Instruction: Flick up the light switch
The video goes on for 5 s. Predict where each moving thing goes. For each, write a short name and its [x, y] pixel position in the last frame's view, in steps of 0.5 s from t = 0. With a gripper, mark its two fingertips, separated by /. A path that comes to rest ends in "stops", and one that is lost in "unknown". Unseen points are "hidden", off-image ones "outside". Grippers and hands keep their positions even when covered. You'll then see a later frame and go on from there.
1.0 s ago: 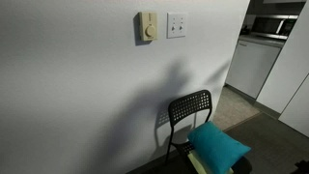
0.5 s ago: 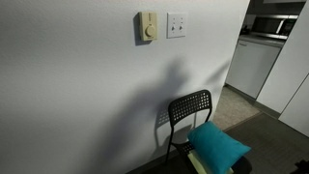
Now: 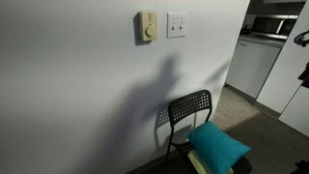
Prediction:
gripper: [302, 80]/[305, 87] [267, 72]/[273, 81] [263, 70]/[269, 80] [254, 62]/[260, 73] [230, 54]/[239, 67] [211, 51]/[219, 63] [211, 51]/[218, 64] [201, 41]/[208, 55] [187, 39]/[193, 52] [181, 32]/[187, 46] [181, 32]/[187, 45]

